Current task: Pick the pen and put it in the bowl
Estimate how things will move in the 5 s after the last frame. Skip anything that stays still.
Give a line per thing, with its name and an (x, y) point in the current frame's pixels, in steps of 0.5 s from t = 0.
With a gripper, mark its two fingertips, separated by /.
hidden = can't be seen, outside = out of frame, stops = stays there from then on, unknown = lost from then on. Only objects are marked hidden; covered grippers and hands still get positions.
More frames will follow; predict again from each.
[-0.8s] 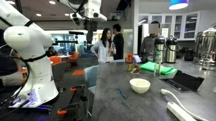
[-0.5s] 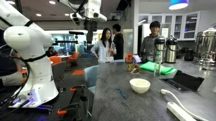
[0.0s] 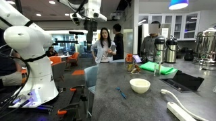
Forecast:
blue pen: (122, 93) (122, 93) (122, 93) (122, 93) (122, 93) (122, 93) (122, 93) (122, 94) (126, 91) (129, 83) (134, 78)
gripper: (89, 51)/(89, 50) (94, 55)/(97, 54) (103, 70)/(109, 66) (109, 82)/(119, 78) (114, 89)/(126, 86) (117, 93)/(127, 91) (119, 95)/(126, 94) (122, 96)/(125, 95) (125, 95)/(127, 95) (131, 84)/(132, 84) (134, 76)/(135, 76)

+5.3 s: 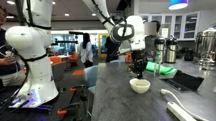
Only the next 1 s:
blue pen: (138, 78) (140, 80) (141, 83)
gripper: (140, 79)/(141, 78) (144, 80)/(145, 79) (145, 80)/(146, 80)

